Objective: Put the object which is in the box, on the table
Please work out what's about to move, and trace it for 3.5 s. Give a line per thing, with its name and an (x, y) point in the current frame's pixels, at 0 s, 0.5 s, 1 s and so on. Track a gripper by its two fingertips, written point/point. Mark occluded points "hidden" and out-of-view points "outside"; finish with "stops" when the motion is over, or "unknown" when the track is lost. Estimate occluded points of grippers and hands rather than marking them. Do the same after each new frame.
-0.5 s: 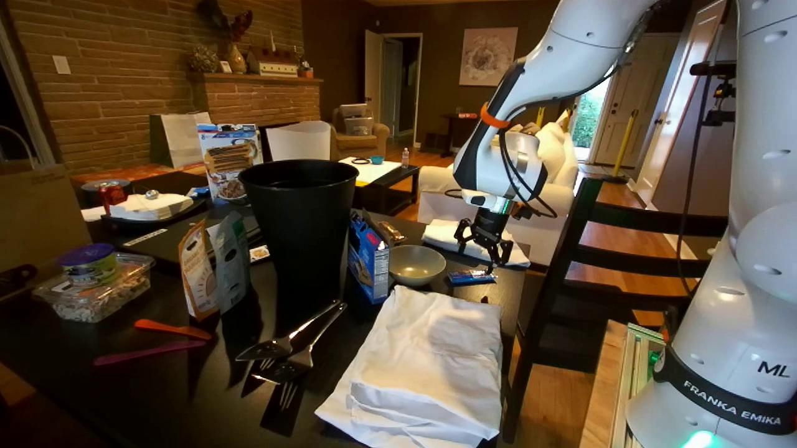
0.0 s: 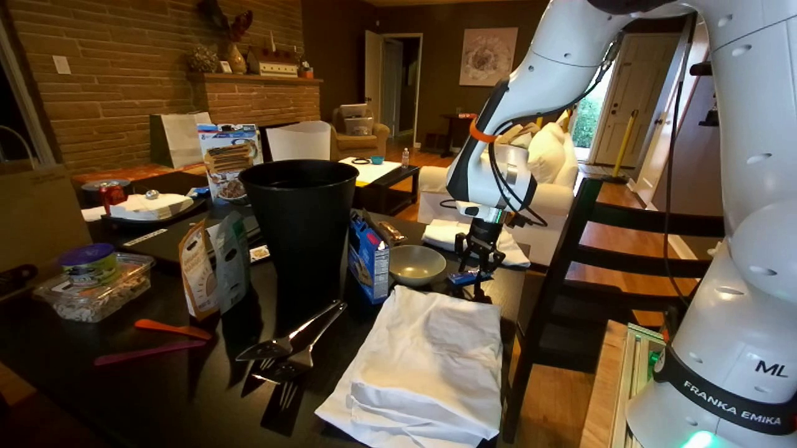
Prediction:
blue snack bar: (471, 277) (464, 268) (458, 258) (442, 241) (422, 261) (416, 269) stops
gripper: (463, 271)/(478, 280) (463, 270)/(468, 273) (459, 261)/(462, 263) (449, 238)/(452, 240) (420, 237)/(425, 240) (404, 235)/(427, 244) (411, 213)/(447, 221) (423, 181)/(463, 188)

